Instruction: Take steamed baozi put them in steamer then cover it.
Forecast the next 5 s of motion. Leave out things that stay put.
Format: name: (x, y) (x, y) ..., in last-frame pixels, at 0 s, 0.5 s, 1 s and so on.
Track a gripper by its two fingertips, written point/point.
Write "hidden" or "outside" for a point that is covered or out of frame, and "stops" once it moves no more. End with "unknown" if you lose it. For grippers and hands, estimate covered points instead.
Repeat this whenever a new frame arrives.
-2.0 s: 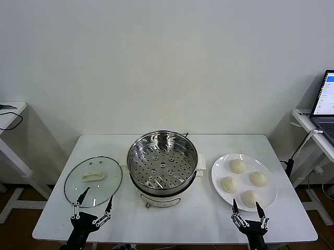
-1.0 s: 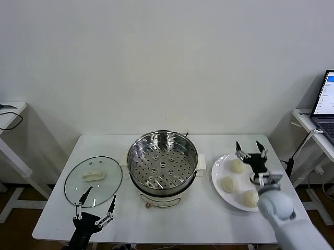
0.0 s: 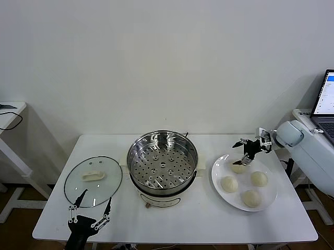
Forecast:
white baozi: (238, 166) (238, 166) (238, 166) (237, 162) (225, 145) (203, 132) (187, 139) (170, 145) (161, 149) stops
robot's right gripper: (238, 152)/(239, 168) (240, 157)/(244, 173) (238, 158)/(243, 173) (237, 157)/(242, 170) (220, 133)/(229, 145) (182, 127)/(197, 134) (163, 141)/(179, 143) (157, 149)/(173, 150) (156, 143)/(175, 146) (196, 129)/(209, 144) (226, 159)/(234, 176)

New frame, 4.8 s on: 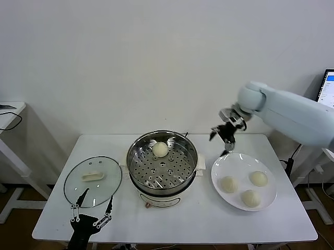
white baozi: (229, 184) (229, 184) (229, 183) (228, 182) (221, 162) (195, 151) (165, 153) (150, 161) (146, 165) stops
robot's right gripper: (219, 147)/(228, 164) (230, 170)/(237, 187) (228, 175)/(234, 192) (228, 177)/(233, 190) (223, 157)/(229, 169) (187, 140)/(196, 152) (159, 150)/(167, 162) (146, 158)/(153, 169) (143, 157)/(152, 173) (169, 141)/(180, 158) (230, 154)/(242, 171)

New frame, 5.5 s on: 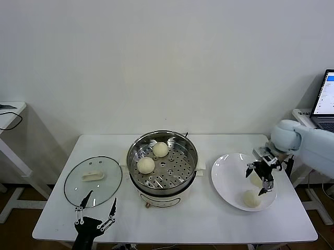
white baozi: (251, 198) (251, 198) (251, 198) (243, 182) (206, 153) (183, 160) (170, 175) (168, 179) (166, 177) stops
robot's right gripper: (250, 179)/(262, 197) (250, 188)/(261, 207) (248, 192)/(257, 208) (241, 178)/(250, 192) (197, 144)/(211, 154) (166, 163)/(183, 165) (164, 178)/(181, 176) (160, 182)/(180, 178) (163, 163)/(184, 165) (222, 134)/(234, 150) (258, 156)/(265, 174)

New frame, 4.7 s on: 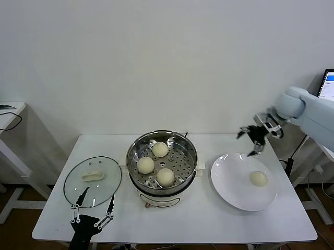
white baozi: (259, 179) (259, 179) (259, 179) (258, 178) (251, 166) (224, 148) (193, 148) (182, 154) (181, 158) stops
robot's left gripper: (87, 189)/(113, 196) (88, 190)/(114, 197) (87, 189)/(113, 196) (87, 189)/(113, 196) (88, 187)/(114, 195) (89, 186)/(115, 194) (89, 186)/(115, 193) (87, 186)/(113, 193) (85, 186)/(111, 193) (83, 185)/(110, 192) (82, 178)/(108, 185)
robot's right gripper: (243, 142)/(252, 159) (262, 165)/(268, 182) (261, 170)/(266, 187) (260, 172)/(264, 187) (256, 162)/(260, 176) (221, 138)/(229, 150) (191, 142)/(199, 154) (182, 149)/(189, 160) (181, 153)/(189, 165) (179, 149)/(188, 165) (170, 120)/(172, 140)

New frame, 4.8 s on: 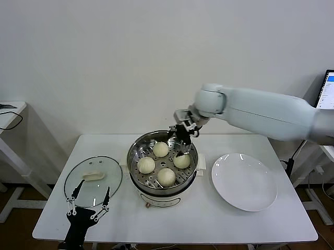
glass lid with white handle: (93, 182) (93, 182) (93, 182) (93, 182) (93, 181) (93, 181) (93, 180) (93, 180) (90, 178) (92, 174) (117, 168)
robot's left gripper: (82, 182)/(109, 189) (81, 167)/(107, 174) (78, 159)/(99, 168) (80, 169)/(92, 180) (84, 169)/(93, 180) (86, 165)/(95, 175) (84, 162)/(93, 172) (87, 159)/(94, 168) (91, 164)/(94, 167) (81, 157)/(82, 159) (74, 123)/(76, 125)
robot's right gripper: (172, 139)/(180, 157) (191, 86)/(179, 105) (249, 112)/(228, 116) (263, 158)/(243, 155) (263, 168)/(242, 164) (261, 172)/(240, 169) stops

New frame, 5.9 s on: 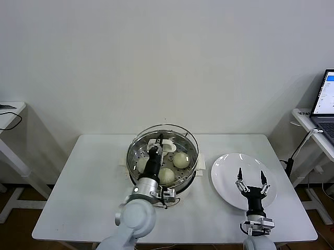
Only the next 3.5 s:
robot's left gripper: (161, 133)/(161, 135) (165, 137)/(165, 139) (164, 138)/(164, 140) (164, 139)/(164, 141) (163, 136)/(163, 143) (161, 134)/(163, 149) (138, 134)/(145, 150) (94, 139)/(115, 150)

